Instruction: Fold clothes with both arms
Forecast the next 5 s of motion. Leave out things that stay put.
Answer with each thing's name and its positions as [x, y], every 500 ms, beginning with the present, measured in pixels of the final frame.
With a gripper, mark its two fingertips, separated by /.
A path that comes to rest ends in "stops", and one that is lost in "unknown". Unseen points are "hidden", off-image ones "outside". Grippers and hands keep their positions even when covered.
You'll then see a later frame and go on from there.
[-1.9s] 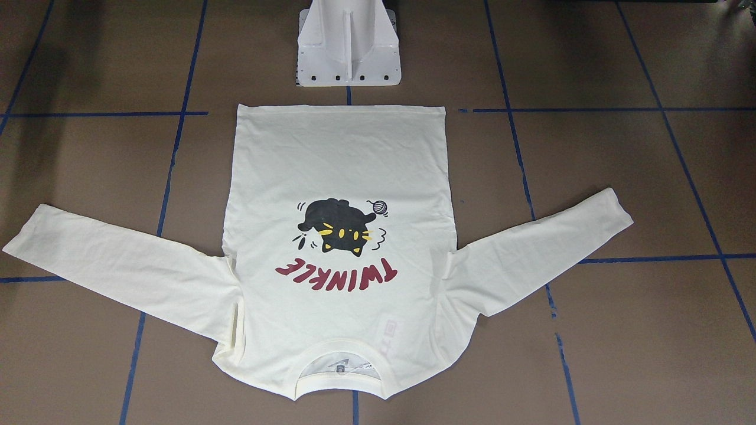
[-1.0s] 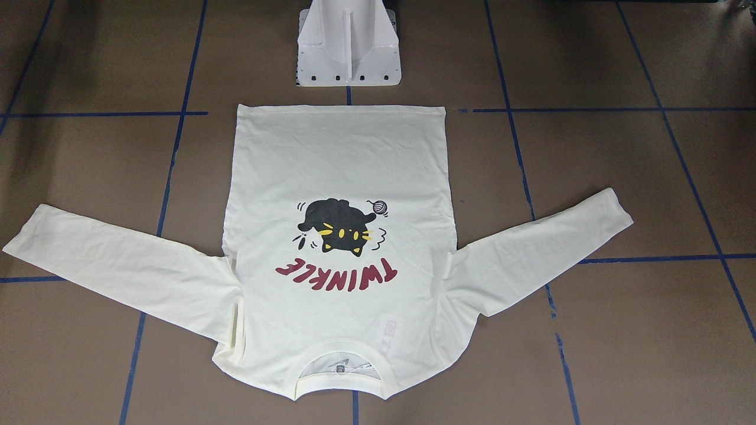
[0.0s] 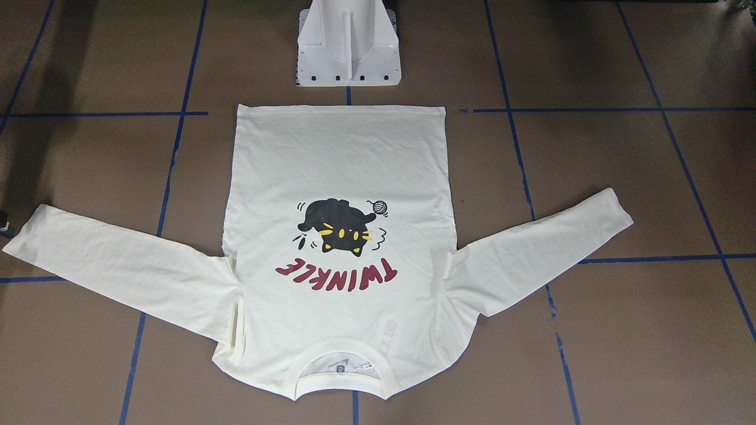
cream long-sleeve shirt with cat print: [332, 250] [332, 250] [332, 250] [334, 250] [340, 251] [346, 251] [351, 252] stops
robot's right gripper: [9, 234]/outside [22, 244]/outside [17, 249]/[1, 252] [19, 251]/[17, 252] [38, 246]/[37, 246] [153, 244]/[152, 245] [345, 231]/[344, 231] [430, 229]/[429, 229] [448, 220]/[448, 220] [456, 220]/[455, 220] [470, 219]/[461, 220]

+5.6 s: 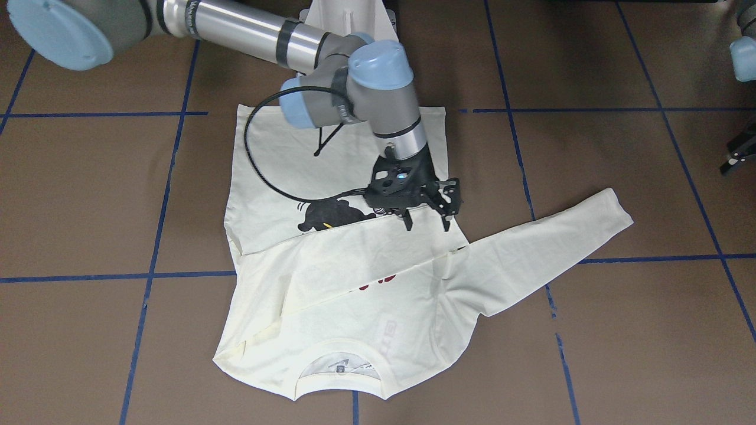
cream long-sleeve shirt with cat print: [357, 253] [357, 253] [357, 253] [357, 253] [356, 253] [356, 253] [352, 253] [346, 253] [342, 252] stops
robot's left gripper: outside/[726, 173] [689, 217]/[650, 206] [654, 224]/[621, 220] [639, 224]/[612, 220] [626, 223]/[614, 221] [595, 211]/[594, 211] [554, 218]/[552, 218] [401, 206]/[400, 206] [243, 184]/[241, 184] [224, 194]/[222, 194] [229, 198]/[206, 197]
robot's right gripper: [449, 229]/[415, 229] [317, 241]/[284, 240] [238, 233]/[206, 233] [230, 231]/[195, 231] [231, 227]/[190, 228] [223, 218]/[183, 219] [207, 210]/[168, 212] [134, 194]/[94, 198] [103, 192]/[62, 196] [101, 191]/[60, 196] [112, 189]/[72, 192]

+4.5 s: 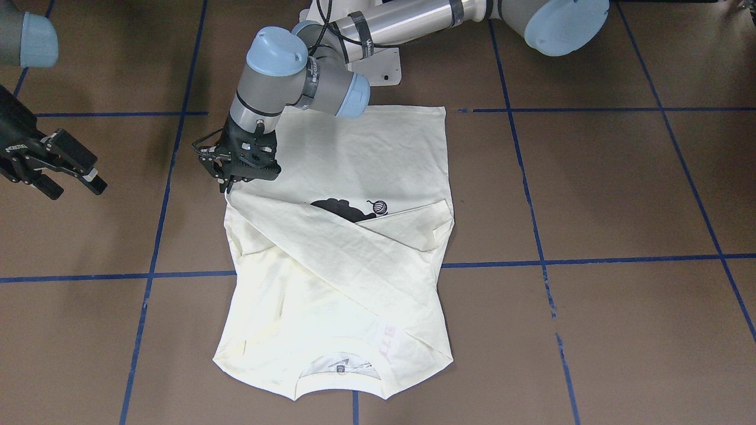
robot's left gripper: [224, 194]/[222, 194] [230, 198]/[206, 197] [327, 186]/[288, 180] [421, 172]/[388, 162] [440, 174]/[407, 165] [441, 175]/[408, 166] [441, 175]/[408, 167] [440, 174]/[407, 167] [440, 175]/[408, 168] stops
robot's right gripper: [101, 191]/[60, 196] [112, 188]/[73, 192] [187, 161]/[151, 161] [254, 138]/[220, 137] [258, 123]/[229, 121] [254, 119]/[238, 117] [246, 115]/[243, 115] [247, 111]/[232, 109] [248, 109]/[232, 108] [246, 109]/[236, 108] [242, 109]/[241, 109]

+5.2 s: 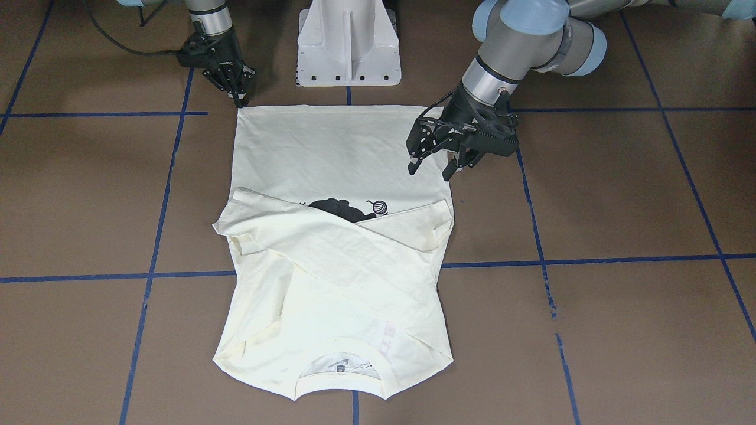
cream long-sleeve shirt with cat print: [338, 251] [338, 251] [338, 251] [338, 251] [338, 251] [338, 251] [338, 251] [338, 251] [338, 243] [340, 235] [342, 234]
robot's left gripper: [444, 180]/[412, 174] [469, 174]/[439, 172] [465, 133]/[439, 136] [456, 111]/[435, 117] [454, 109]/[433, 115] [453, 110]/[434, 116] [449, 110]/[434, 115] [438, 110]/[437, 111] [433, 93]/[432, 93] [434, 65]/[434, 65] [430, 129]/[429, 129]
robot's right gripper: [242, 108]/[242, 108] [244, 103]/[244, 103] [245, 103]/[245, 103] [246, 103]/[246, 103] [246, 103]/[246, 103] [246, 103]/[246, 103] [246, 103]/[246, 103] [246, 102]/[246, 102] [252, 90]/[252, 90] [257, 77]/[257, 77] [246, 126]/[246, 126]

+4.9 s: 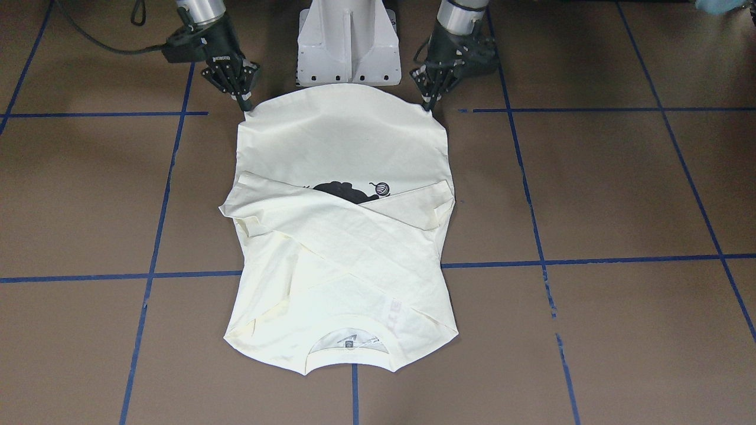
cream long-sleeve shirt with cat print: [341, 230] [343, 254] [345, 275] [345, 278] [345, 281] [347, 281] [348, 281] [348, 281] [348, 281] [345, 278] [334, 266]
robot's left gripper: [427, 113]/[427, 113] [455, 201]/[455, 201] [472, 275]/[471, 275] [483, 297]/[482, 297] [482, 304]/[482, 304] [490, 301]/[476, 305] [490, 291]/[470, 296] [493, 290]/[473, 295] [495, 289]/[475, 295] stops
robot's right gripper: [248, 114]/[248, 114] [237, 194]/[237, 194] [223, 272]/[223, 272] [210, 320]/[210, 320] [219, 335]/[219, 335] [235, 327]/[224, 322] [233, 264]/[200, 251] [241, 225]/[211, 209] [245, 220]/[220, 205] [243, 222]/[227, 212] [237, 214]/[235, 213]

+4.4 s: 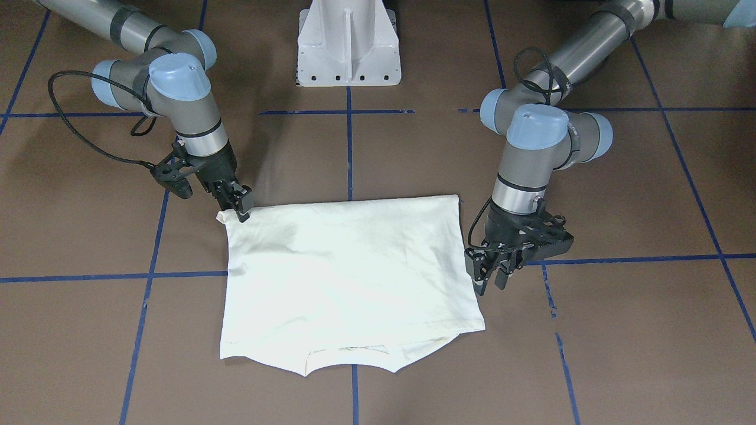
cream long-sleeve shirt with cat print: [348, 281] [337, 269] [325, 257] [315, 236] [305, 214] [296, 191] [294, 187] [294, 187] [296, 188] [316, 213] [336, 238]
robot's left gripper: [498, 289]/[478, 295] [499, 289]/[480, 295] [497, 287]/[477, 292] [478, 255]/[459, 257] [447, 204]/[425, 204] [425, 188]/[403, 190] [427, 193]/[408, 196] [422, 196]/[412, 198] [431, 213]/[430, 213] [440, 286]/[439, 286] [431, 347]/[429, 347]
robot's right gripper: [244, 221]/[227, 211] [238, 217]/[233, 214] [231, 182]/[229, 181] [248, 86]/[247, 86] [258, 80]/[244, 73] [240, 117]/[214, 105] [242, 129]/[216, 117] [243, 130]/[217, 118] [243, 130]/[217, 118] [250, 138]/[224, 127] [273, 141]/[246, 133]

